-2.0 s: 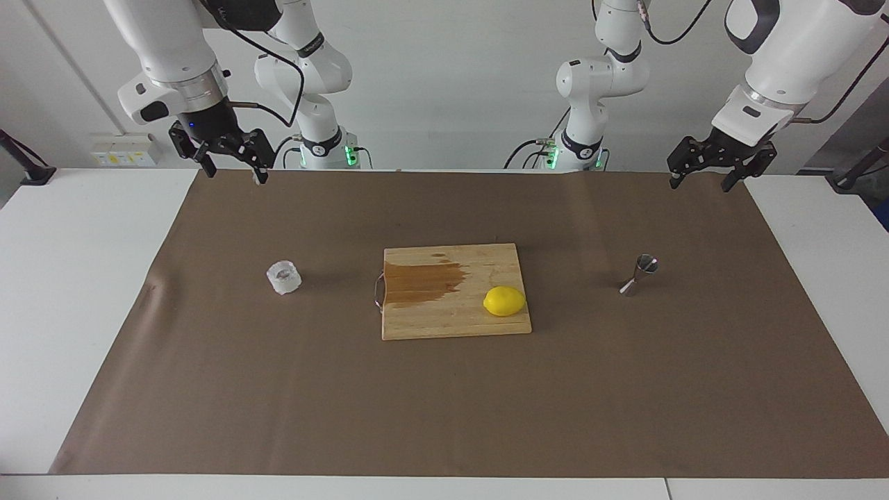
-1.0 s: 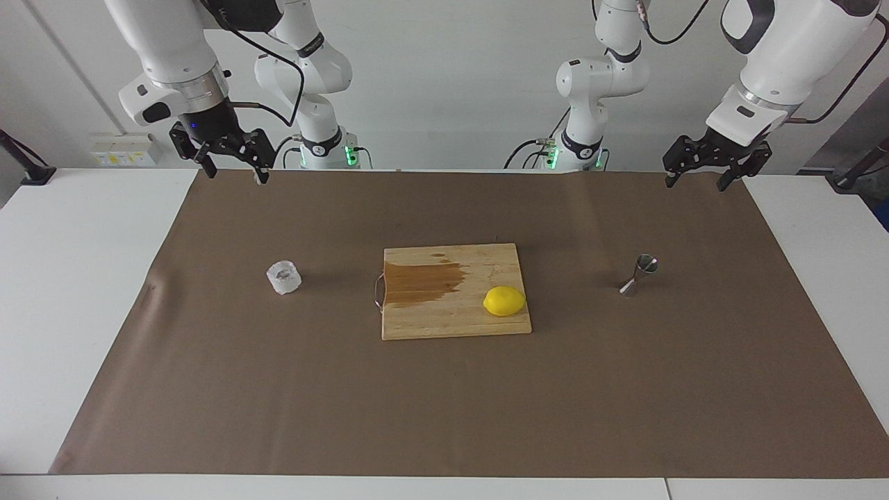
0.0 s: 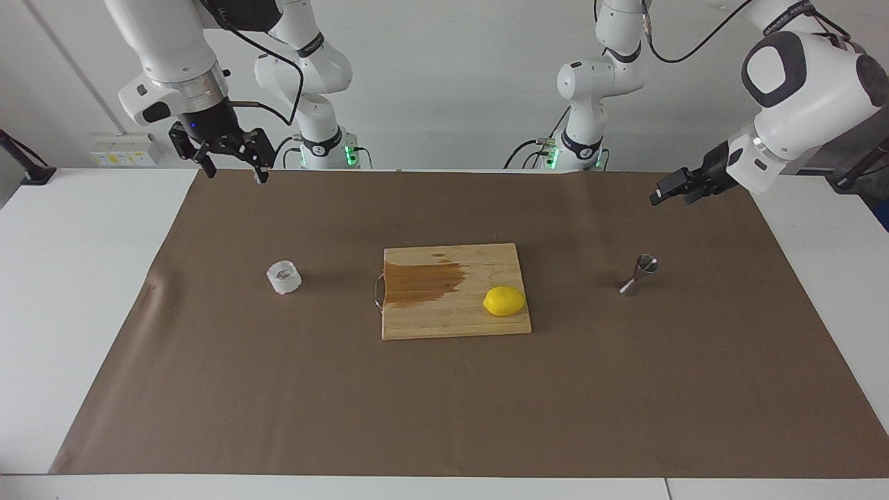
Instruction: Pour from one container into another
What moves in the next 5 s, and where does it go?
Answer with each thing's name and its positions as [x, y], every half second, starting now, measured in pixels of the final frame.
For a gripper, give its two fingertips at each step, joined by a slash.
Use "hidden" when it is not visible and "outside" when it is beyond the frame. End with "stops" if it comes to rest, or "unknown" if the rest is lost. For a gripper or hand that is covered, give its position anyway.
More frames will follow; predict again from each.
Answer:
metal jigger: [639, 275] [639, 275] [639, 275] [639, 275] [639, 275] [639, 275] [639, 275] [639, 275] [638, 275] [636, 275] [617, 267]
robot's left gripper: [655, 201]/[687, 200] [643, 228]/[654, 208] [660, 259]/[658, 228] [671, 275]/[661, 240] [662, 287]/[653, 252] [649, 286]/[642, 253] [646, 278]/[640, 247] [650, 278]/[643, 246] [648, 276]/[642, 248] [643, 270]/[639, 253] [634, 267]/[631, 250]
robot's right gripper: [215, 175]/[264, 179] [221, 178]/[272, 175] [226, 200]/[271, 179] [238, 220]/[268, 190] [248, 227]/[273, 195] stops

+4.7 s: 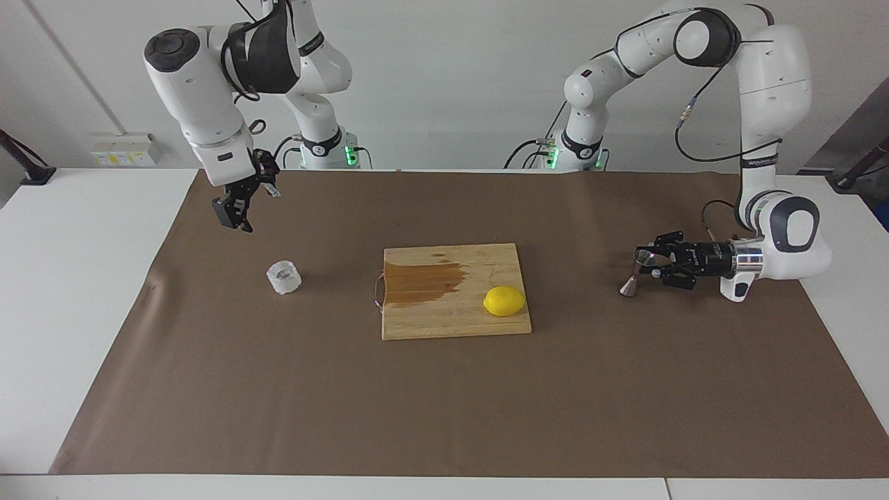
metal jigger: [636, 275] [608, 263] [580, 252] [516, 257] [443, 258] [413, 253] stops
robot's left gripper: [642, 270]/[639, 253] [629, 261]/[627, 243] [586, 247]/[586, 228] [516, 253]/[516, 233] [442, 257]/[441, 237] [407, 255]/[406, 236] [406, 257]/[405, 238] [409, 262]/[407, 235] [408, 259]/[406, 225] [437, 245]/[435, 210] [488, 262]/[492, 236]
robot's right gripper: [249, 229]/[273, 197] [250, 229]/[274, 197] [250, 229]/[274, 197] [252, 232]/[274, 199] [261, 249]/[275, 214] [263, 272]/[271, 238] [265, 283]/[268, 249] [274, 286]/[276, 255] [281, 290]/[285, 259] [288, 285]/[291, 269] [289, 285]/[292, 269]

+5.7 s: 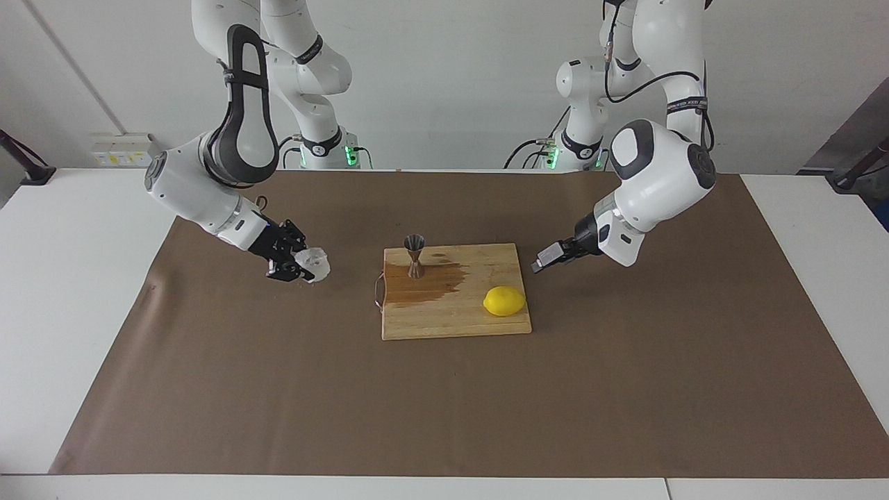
small translucent cup: [313, 264] [332, 258] [356, 252] [374, 246] [386, 240] [388, 237] [388, 237] [390, 236] stops
robot's left gripper: [536, 269]/[562, 262] [581, 256]/[618, 254] [612, 211]/[656, 210] [669, 186]/[714, 185] [658, 193]/[701, 192] [659, 178]/[703, 177] [663, 173]/[709, 172] [664, 173]/[709, 172] [668, 178]/[715, 178] stops
robot's right gripper: [313, 278]/[315, 261] [330, 272]/[333, 255] [351, 265]/[353, 248] [371, 258]/[371, 242] [381, 252]/[380, 237] [388, 248]/[386, 234] [385, 247]/[382, 233] [389, 245]/[386, 232] stops

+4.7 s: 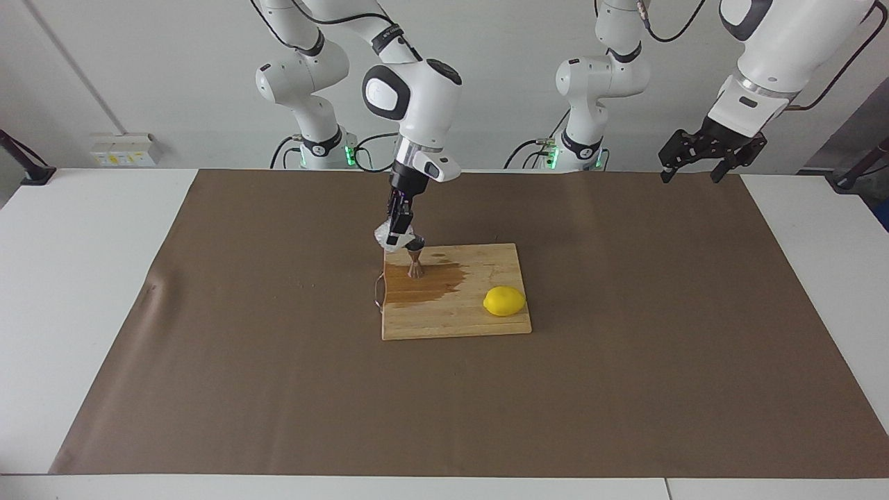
small translucent cup: [394, 235] [396, 233] [388, 236] [375, 241] [349, 249] [313, 256] [282, 258] [283, 261] stops
robot's right gripper: [392, 244]/[390, 232] [392, 243]/[392, 231] [384, 246]/[386, 232] [372, 250]/[375, 235] [345, 262]/[348, 245] [310, 268]/[313, 252] [283, 271]/[285, 256] [284, 273]/[287, 258] [280, 276]/[287, 250] [261, 272]/[271, 245] [207, 268]/[228, 239]

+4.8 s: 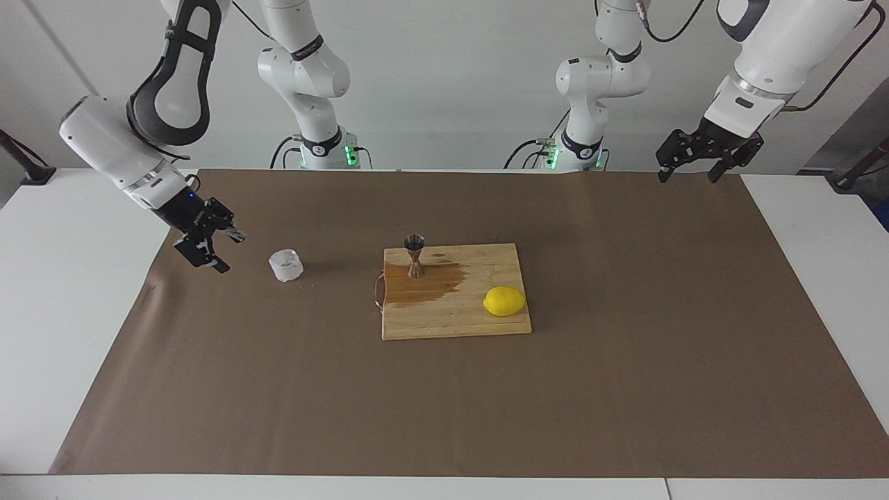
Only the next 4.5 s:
robot's right gripper: [227, 270]/[241, 242] [202, 268]/[233, 237] [234, 267]/[274, 235] [244, 266]/[292, 239] [228, 257]/[282, 237] [208, 250]/[266, 240] [215, 222]/[271, 219] [220, 192]/[272, 194] [229, 181]/[280, 183] [235, 181]/[285, 181]

